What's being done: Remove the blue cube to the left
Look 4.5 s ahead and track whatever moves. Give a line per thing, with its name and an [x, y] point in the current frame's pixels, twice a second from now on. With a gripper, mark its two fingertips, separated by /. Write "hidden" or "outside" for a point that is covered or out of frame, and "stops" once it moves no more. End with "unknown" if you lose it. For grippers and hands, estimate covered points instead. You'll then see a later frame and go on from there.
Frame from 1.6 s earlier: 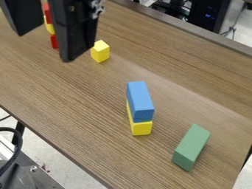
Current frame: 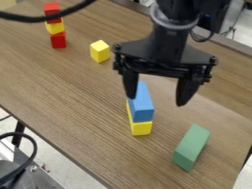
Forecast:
blue rectangular block: [140, 101] [140, 101] [140, 101] [141, 102] [143, 102] [147, 96] [154, 68] [149, 50] [142, 49] [138, 49]
black robot gripper: [132, 98]/[180, 105] [133, 98]/[177, 105] [128, 97]/[168, 106] [127, 97]/[165, 106] [128, 100]/[164, 107] [136, 94]/[160, 99] [144, 66]/[167, 71] [141, 44]/[154, 52] [134, 42]/[146, 51] [132, 42]/[144, 51]

